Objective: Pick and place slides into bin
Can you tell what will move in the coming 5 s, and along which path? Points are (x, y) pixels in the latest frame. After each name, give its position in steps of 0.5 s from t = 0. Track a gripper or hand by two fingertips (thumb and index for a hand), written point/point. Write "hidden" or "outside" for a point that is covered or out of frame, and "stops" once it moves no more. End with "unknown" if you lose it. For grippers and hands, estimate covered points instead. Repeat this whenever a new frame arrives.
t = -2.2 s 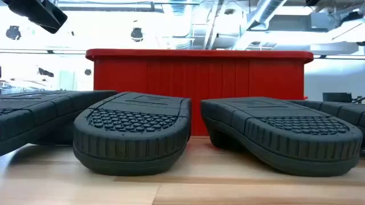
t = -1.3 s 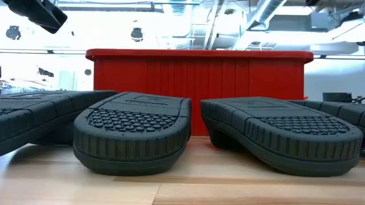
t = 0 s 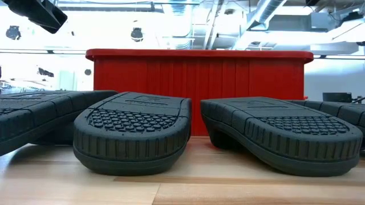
robot's left gripper: (59, 27)/(59, 27) (59, 27)/(59, 27) (59, 27)/(59, 27) (60, 26)/(60, 26) outside outside (97, 37)/(97, 37) (77, 60)/(77, 60) (81, 75)/(81, 75) (73, 77)/(73, 76) (71, 82)/(75, 72)

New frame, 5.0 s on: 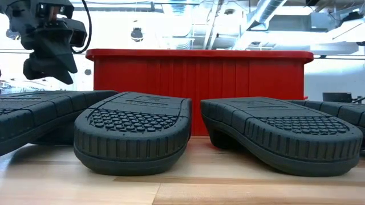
black slide sandal: (39, 118) (39, 118) (39, 118) (39, 118) (39, 118) (39, 118) (39, 118) (40, 113) (44, 92) stops
robot's left gripper: (71, 82)/(75, 72) (75, 88)/(79, 78) (70, 96)/(74, 88) (71, 95)/(75, 87) (71, 96)/(74, 87) (72, 95)/(73, 88) (72, 96)/(74, 89) (73, 103)/(75, 96) (67, 110)/(68, 105) (75, 101)/(75, 95) (68, 97)/(64, 89)

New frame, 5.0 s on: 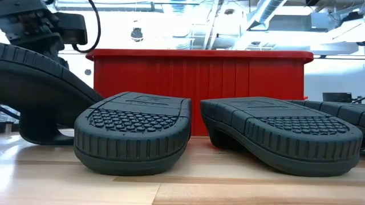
robot's left gripper: (68, 97)/(64, 89) (62, 90)/(54, 81) outside outside outside outside outside outside outside outside outside

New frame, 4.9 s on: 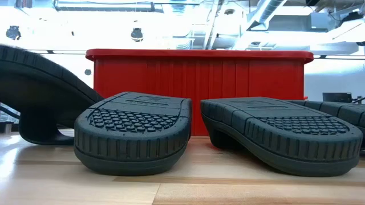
black slide sandal: (43, 95) (41, 103) (40, 98) (43, 76) (48, 57) hidden hidden (149, 1) (148, 9) (151, 28) (148, 50)
black slide sandal: (133, 132) (133, 132) (133, 132) (135, 132) (143, 132) (161, 132) (176, 132) stops
robot's left gripper: outside (3, 79)/outside (15, 86)/outside outside outside outside outside outside outside (148, 12)/(147, 11) (147, 30)/(146, 28)

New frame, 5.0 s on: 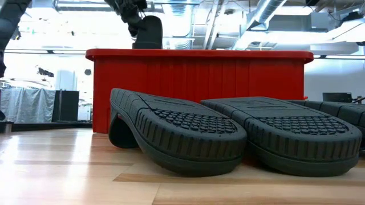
black slide sandal: (148, 50) (147, 62) (147, 71) hidden hidden hidden hidden hidden hidden hidden hidden
robot's left gripper: (147, 30)/(146, 28) (148, 44)/(147, 41) (144, 56)/(144, 53) (146, 68)/(145, 66) (143, 75)/(142, 73) (143, 77)/(142, 75) (142, 82)/(141, 75) (141, 81)/(140, 77) (141, 78)/(140, 76) (141, 73)/(141, 71) (148, 48)/(149, 47)

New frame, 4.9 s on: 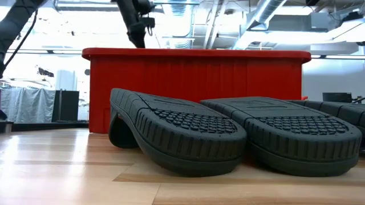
person's hand: outside outside outside outside (355, 93)/(352, 93) (348, 97)/(346, 96) stops
robot's left gripper: (144, 53)/(145, 52) (154, 44)/(154, 42) (157, 14)/(155, 10) (141, 11)/(134, 5) (122, 28)/(109, 24) (101, 7)/(79, 8) outside outside outside (78, 25)/(40, 67) (115, 55)/(83, 92)

